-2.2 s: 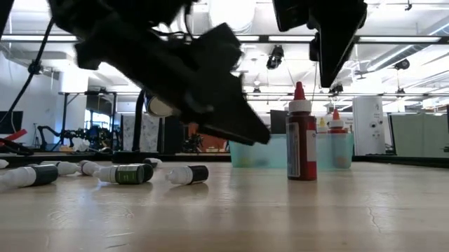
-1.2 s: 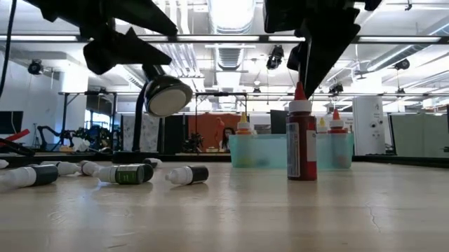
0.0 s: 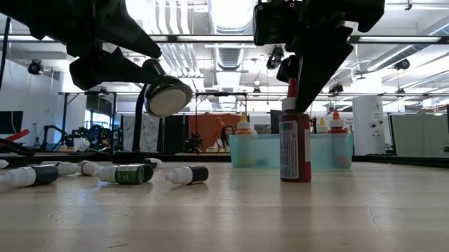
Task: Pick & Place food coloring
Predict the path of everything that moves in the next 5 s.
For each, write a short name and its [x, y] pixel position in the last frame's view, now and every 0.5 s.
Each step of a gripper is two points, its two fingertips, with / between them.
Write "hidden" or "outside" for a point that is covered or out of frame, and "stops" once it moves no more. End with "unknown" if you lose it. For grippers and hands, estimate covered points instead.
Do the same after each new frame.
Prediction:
large red food coloring bottle: [295, 137] [291, 137] [277, 95] [263, 53] [272, 109] [271, 128] [268, 137] [267, 143] stops
small white-capped dropper bottle: [152, 163] [152, 163] [152, 163] [152, 163] [152, 163] [152, 163] [152, 163] [152, 163] [152, 163] [167, 140] [199, 94]
robot's left gripper: [154, 77]/[161, 56] [155, 79]/[162, 57] [151, 85]/[159, 66] [155, 87]/[164, 67] [148, 113]/[161, 98] [147, 129]/[163, 117] [165, 109]/[178, 92] [143, 101]/[158, 91] [149, 152]/[166, 151] [155, 167]/[161, 168] [227, 66]/[229, 64]
robot's right gripper: [300, 110]/[293, 117] [289, 112]/[284, 117] [281, 103]/[280, 106] [261, 40]/[265, 43] [272, 92]/[277, 93] [265, 136]/[270, 136] [260, 122]/[268, 123] [260, 82]/[269, 86] [285, 76]/[294, 80] [289, 78]/[298, 79] [308, 53]/[318, 56]

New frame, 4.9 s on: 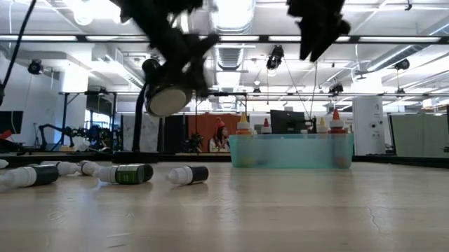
small black-label dropper bottle: [188, 175] [188, 175] [188, 175] [188, 175] [188, 175] [188, 175] [188, 175] [188, 175] [193, 156] [218, 61] hidden
robot's left gripper: [210, 93]/[212, 92] [260, 99]/[269, 94] [218, 48]/[226, 46] [83, 104]/[88, 106] [24, 107]/[25, 114] [53, 93]/[48, 89] [53, 100]/[46, 97] [56, 100]/[48, 96] [61, 98]/[56, 94] [67, 103]/[63, 96] [76, 103]/[74, 92]
robot's right gripper: [302, 61]/[311, 63] [329, 56]/[340, 59] [315, 53]/[325, 60] [280, 66]/[287, 78] [196, 49]/[203, 70] [192, 119]/[195, 130] [218, 151]/[203, 154] [205, 164]/[186, 162] [199, 186]/[188, 182] [222, 70]/[223, 70] [280, 60]/[286, 65]

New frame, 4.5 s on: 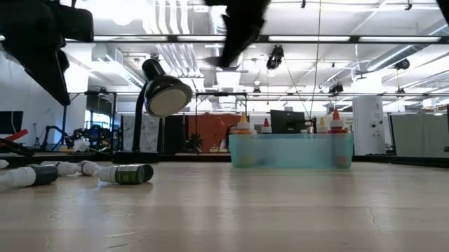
small dark dropper bottle: [135, 172] [135, 172] [135, 172] [135, 172] [145, 171] [186, 145] hidden hidden hidden hidden hidden
robot's left gripper: [67, 103]/[63, 96] [76, 103]/[74, 92] [100, 97]/[96, 85] [135, 139]/[115, 144] [154, 179]/[141, 186] [222, 123]/[221, 124] [266, 44]/[272, 43] [220, 48]/[220, 44] [131, 87]/[124, 76] [58, 98]/[49, 78] [35, 96]/[18, 73]
robot's right gripper: [222, 70]/[223, 70] [280, 60]/[286, 65] [271, 9]/[277, 15] [284, 28]/[289, 33] [284, 27]/[289, 32] [299, 25]/[303, 30] [301, 15]/[307, 19] [297, 16]/[301, 20] [222, 17]/[227, 31] [154, 97]/[161, 108] [104, 147]/[116, 150]

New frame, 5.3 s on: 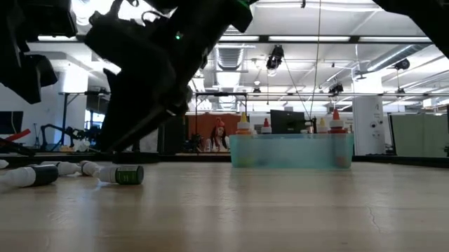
small green-label dropper bottle: [120, 174] [137, 162] [154, 149] [244, 85] hidden [296, 163] stops
robot's left gripper: [32, 96]/[15, 73] [35, 97]/[18, 74] [36, 97]/[20, 75] [48, 98]/[34, 78] [47, 98]/[33, 79] [39, 98]/[28, 76] [25, 126]/[30, 130] [28, 128]/[46, 135] [18, 138]/[47, 143] [6, 143]/[36, 147] outside/[20, 152]
robot's right gripper: [102, 148]/[116, 148] [124, 183]/[135, 180] [146, 168]/[149, 168] [249, 75]/[252, 75] [267, 42]/[274, 48] [265, 0]/[271, 8] [265, 37]/[270, 42] [248, 68]/[254, 72] [236, 81]/[243, 87] [238, 90]/[245, 95] [238, 98]/[245, 103]

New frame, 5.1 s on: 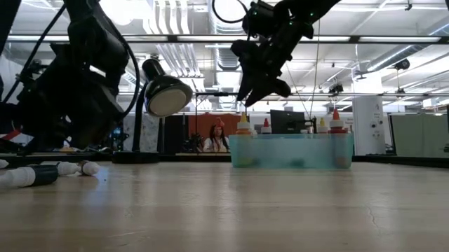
small white-capped dropper bottle: [1, 164] [1, 164] [12, 163] [57, 162] [60, 161] [60, 161] [60, 161] [64, 161] [67, 161] stops
robot's left gripper: outside/[19, 154] outside/[16, 164] [59, 162]/[83, 158] [99, 119]/[118, 117] [97, 113]/[115, 114] [73, 119]/[91, 124] [64, 132]/[80, 138] [46, 146]/[60, 155] [65, 154]/[78, 161] stops
robot's right gripper: [238, 101]/[245, 106] [240, 103]/[246, 109] [246, 112]/[253, 117] [247, 113]/[253, 118] [234, 104]/[240, 110] [214, 84]/[219, 90] [206, 74]/[211, 82] stops

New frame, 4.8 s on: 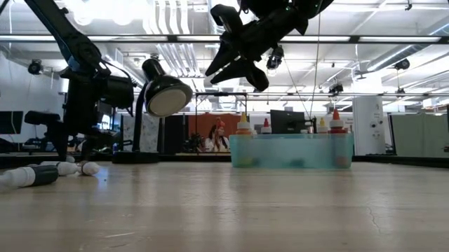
small white-capped dropper bottle: [69, 161] [69, 161] [71, 161] [75, 161] [74, 156] [116, 120] [208, 78] [261, 88] [280, 118] [290, 164] [290, 164]
robot's left gripper: [66, 156]/[82, 160] [61, 159]/[78, 163] [65, 160]/[81, 164] [73, 162]/[78, 163] [67, 169]/[72, 170] [127, 123]/[130, 121] [229, 58]/[231, 54] [268, 89]/[273, 87] [258, 69]/[263, 70] [231, 55]/[235, 55] [162, 47]/[162, 46]
robot's right gripper: [206, 75]/[210, 81] [206, 75]/[210, 81] [208, 79]/[212, 84] [208, 79]/[212, 85] [208, 79]/[212, 84] [220, 42]/[223, 46] [262, 28]/[265, 31] [290, 23]/[294, 25] [295, 28]/[299, 29] [290, 30]/[293, 33] [251, 26]/[253, 32]

